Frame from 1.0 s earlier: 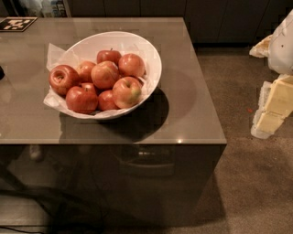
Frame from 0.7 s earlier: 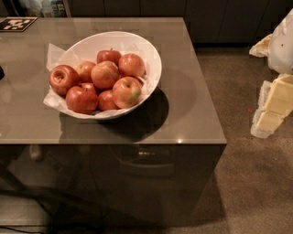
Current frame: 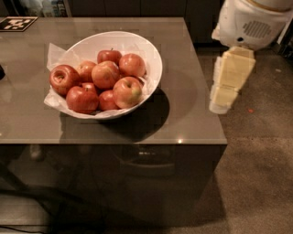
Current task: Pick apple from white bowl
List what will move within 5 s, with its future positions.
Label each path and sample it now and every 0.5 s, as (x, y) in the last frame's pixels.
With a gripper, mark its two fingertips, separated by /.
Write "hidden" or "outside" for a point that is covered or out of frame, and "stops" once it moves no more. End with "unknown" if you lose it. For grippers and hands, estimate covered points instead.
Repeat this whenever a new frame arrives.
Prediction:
robot gripper with yellow fingers: (218, 111)/(213, 37) (205, 111)/(203, 39) (179, 115)/(183, 53) (161, 117)/(166, 62) (156, 117)/(166, 58) (141, 117)/(153, 56) (128, 115)/(141, 55) (123, 114)/(137, 60) (125, 114)/(138, 66) (125, 109)/(139, 65) (123, 115)/(137, 68)

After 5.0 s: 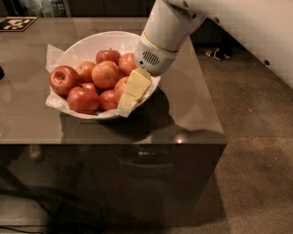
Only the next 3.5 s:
red-yellow apple: (129, 92) (129, 92) (129, 92) (128, 91) (125, 89) (123, 78) (119, 63) (114, 51)
robot gripper with yellow fingers: (123, 115)/(137, 68) (125, 111)/(136, 73) (128, 107)/(135, 79) (127, 107)/(134, 78) (125, 106)/(131, 76) (123, 95)/(130, 64) (120, 81)/(127, 49) (116, 70)/(125, 37)

